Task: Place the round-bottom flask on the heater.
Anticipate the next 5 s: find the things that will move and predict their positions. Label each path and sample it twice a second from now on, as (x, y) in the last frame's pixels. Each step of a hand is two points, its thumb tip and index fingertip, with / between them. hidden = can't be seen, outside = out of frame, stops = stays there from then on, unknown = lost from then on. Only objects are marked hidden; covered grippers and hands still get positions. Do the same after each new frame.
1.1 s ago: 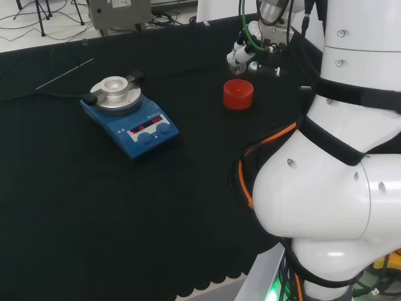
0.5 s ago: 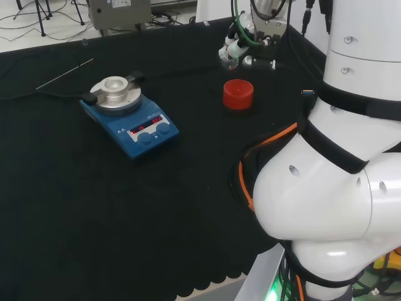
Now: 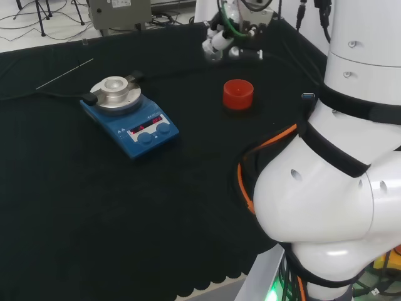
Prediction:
clear round-bottom flask: (212, 53) (191, 52) (169, 51) (150, 52) (137, 58) (124, 64) (115, 71) (112, 76) (112, 78) stops
robot hand: (207, 47)/(211, 40) (186, 46)/(189, 39) (164, 46)/(167, 38) (145, 46)/(146, 39) (132, 52)/(133, 45) (119, 58)/(119, 50) (110, 65)/(110, 56) (107, 69)/(107, 61) (107, 70)/(107, 62) stops

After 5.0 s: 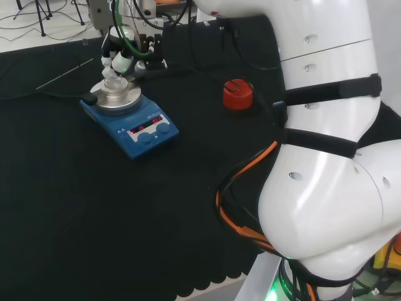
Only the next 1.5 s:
robot hand: (109, 73)/(107, 65) (111, 73)/(108, 66) (110, 73)/(108, 65) (103, 70)/(104, 54)

